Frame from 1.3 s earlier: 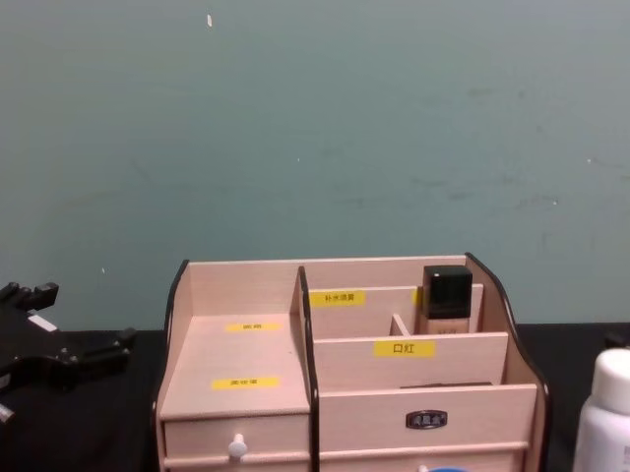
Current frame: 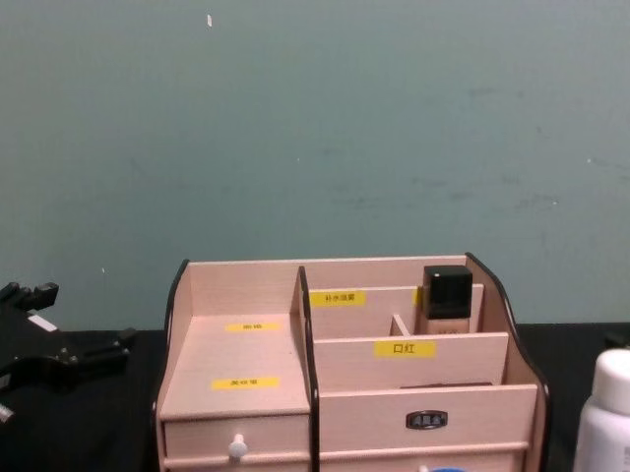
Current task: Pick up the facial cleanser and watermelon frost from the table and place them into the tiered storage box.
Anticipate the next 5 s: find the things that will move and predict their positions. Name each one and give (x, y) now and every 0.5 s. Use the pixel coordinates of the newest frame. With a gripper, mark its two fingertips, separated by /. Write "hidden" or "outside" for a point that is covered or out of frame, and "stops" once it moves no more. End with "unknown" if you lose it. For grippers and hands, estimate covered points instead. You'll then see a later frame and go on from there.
robot's right gripper: (615, 343)/outside (618, 338)/outside outside outside outside outside (628, 437)/outside (625, 464)/outside outside (574, 461)/outside (565, 454)/(627, 403)

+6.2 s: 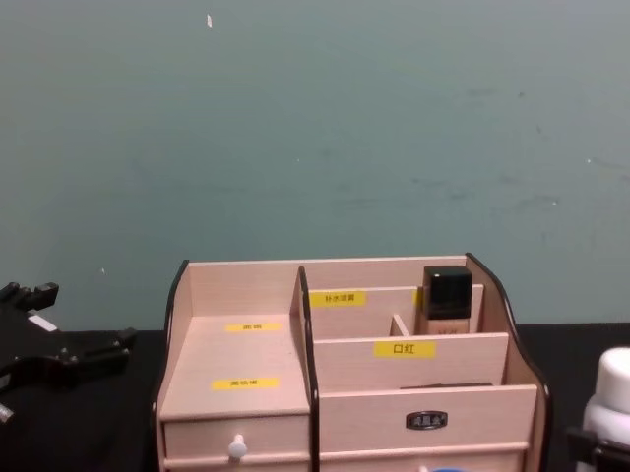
white spray bottle: (609, 466) (611, 432) (579, 307) (482, 249) (411, 237) (368, 224) (362, 238) (356, 252) (357, 271) (357, 289) (355, 297)
robot's right gripper: (577, 442)/(615, 411) (581, 404)/(618, 373) (535, 283)/(572, 254) (442, 229)/(480, 205) (372, 217)/(410, 196) (333, 204)/(370, 185) (324, 209)/(361, 190) (323, 233)/(359, 214) (321, 256)/(356, 236) (325, 271)/(360, 252) (323, 278)/(358, 259)

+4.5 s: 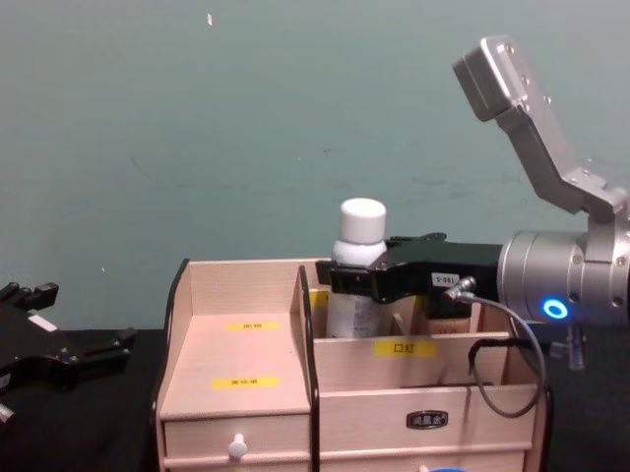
white spray bottle: (357, 289) (355, 297) (349, 307) stops
robot's right gripper: (325, 271)/(360, 252) (323, 278)/(358, 259) (317, 280)/(364, 253) (326, 278)/(382, 244) (387, 302)/(444, 262) (451, 458)/(507, 400) outside/(523, 469) outside outside outside outside/(490, 470)

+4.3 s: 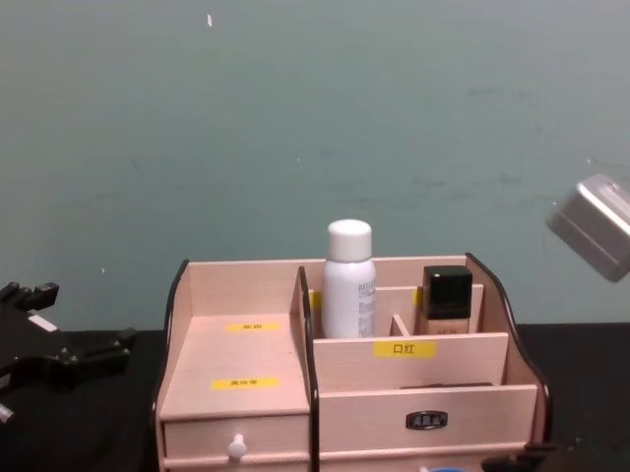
clear jar with blue lid: (444, 470) (444, 470) (444, 470) (444, 470) (444, 470) (444, 470) (418, 445) (358, 393) (302, 361) (255, 336) (250, 336)
robot's right gripper: outside outside outside outside outside outside (415, 470)/(455, 425) (315, 366)/(359, 327) (250, 333)/(296, 299) (238, 328)/(282, 295) (231, 327)/(273, 295)

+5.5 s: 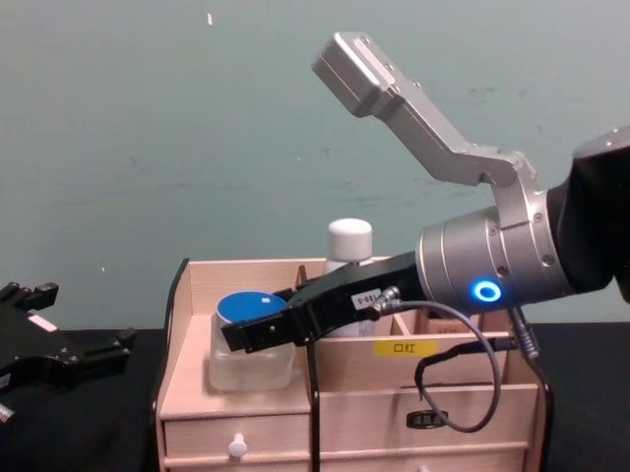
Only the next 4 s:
robot's right gripper: (235, 335)/(277, 304) (231, 338)/(282, 300) (229, 288)/(292, 247) (319, 199)/(392, 161) (489, 167)/(568, 139) (584, 209)/outside (588, 271)/outside (590, 280)/outside (589, 278)/outside

